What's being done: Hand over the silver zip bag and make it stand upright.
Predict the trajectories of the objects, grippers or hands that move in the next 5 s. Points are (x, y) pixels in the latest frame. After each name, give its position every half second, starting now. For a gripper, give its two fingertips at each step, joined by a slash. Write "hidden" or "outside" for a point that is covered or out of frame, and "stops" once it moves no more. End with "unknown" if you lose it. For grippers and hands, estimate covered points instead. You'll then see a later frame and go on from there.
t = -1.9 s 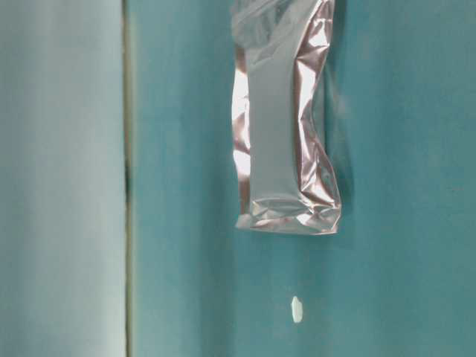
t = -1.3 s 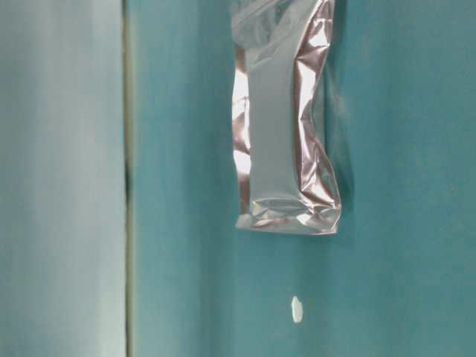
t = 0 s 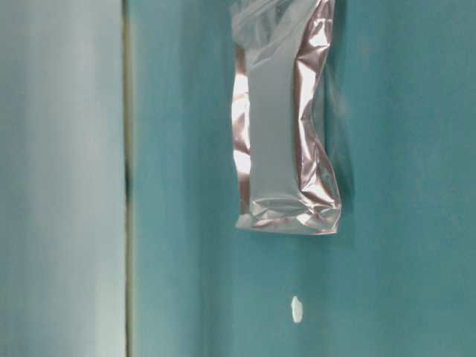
silver zip bag: (283, 100) (282, 101) (269, 112) (256, 123) (241, 134) (184, 120) (127, 106) (105, 112) (106, 130) (129, 145) (141, 158)
left gripper: outside outside outside outside (193, 77)/(196, 71) outside outside outside (34, 142)/(31, 144) (64, 159)/(62, 160) (79, 172)/(76, 173)

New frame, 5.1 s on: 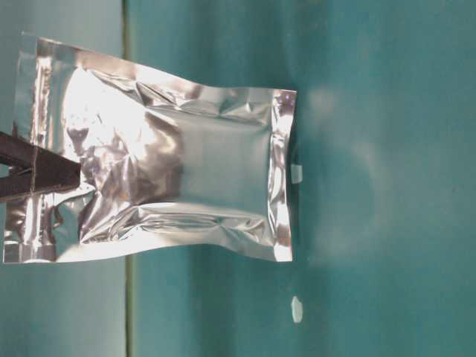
silver zip bag: (143, 161) (146, 164) (147, 168) (148, 169) (149, 169) (149, 170) (149, 170) (147, 168) stops
left gripper: (80, 175)/(77, 176) (90, 181)/(87, 182) (92, 187)/(89, 187) (94, 188)/(91, 188) (96, 188)/(93, 188) (95, 188)/(93, 188) (96, 188)/(93, 188) (92, 185)/(88, 184) (87, 181)/(80, 178) outside outside
right gripper: outside outside (206, 275)/(182, 271) (248, 206)/(215, 214) (256, 164)/(226, 174) (256, 164)/(242, 169) (257, 165)/(246, 169) (258, 165)/(247, 169) stops

